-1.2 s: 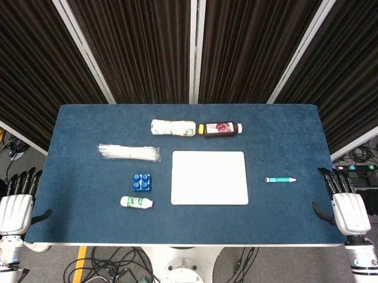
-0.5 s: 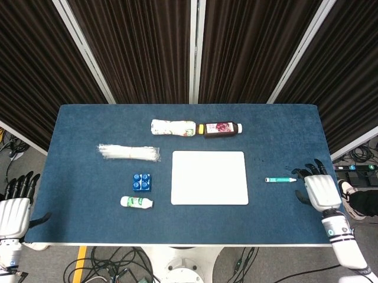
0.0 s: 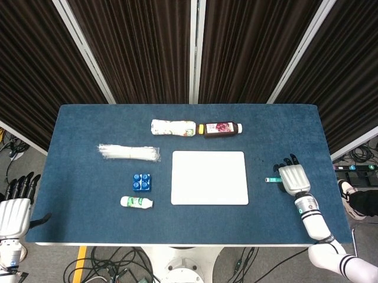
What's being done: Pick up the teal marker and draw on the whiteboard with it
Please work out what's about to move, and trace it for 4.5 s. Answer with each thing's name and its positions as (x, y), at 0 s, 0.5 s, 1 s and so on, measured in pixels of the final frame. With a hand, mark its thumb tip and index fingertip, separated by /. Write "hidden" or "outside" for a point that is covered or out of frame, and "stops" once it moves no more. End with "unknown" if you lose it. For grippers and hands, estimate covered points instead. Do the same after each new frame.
teal marker: (281, 180) (281, 180) (269, 178) (220, 176) (195, 175) (195, 177) (194, 180) (198, 181) (219, 178) (233, 177)
left robot hand: (51, 213)/(40, 175) (49, 215)/(38, 176) (47, 217)/(35, 177) (48, 217)/(35, 178) (46, 219)/(33, 179) (46, 220)/(32, 180) (46, 220)/(33, 181) (47, 220)/(34, 181) (49, 219)/(37, 179) (50, 219)/(39, 180)
right robot hand: (279, 183)/(274, 170) (273, 183)/(271, 174) (262, 182)/(260, 173) (217, 178)/(214, 171) (192, 177)/(191, 171) (192, 178)/(191, 172) (192, 181)/(191, 175) (195, 182)/(194, 176) (216, 179)/(214, 173) (228, 179)/(226, 173)

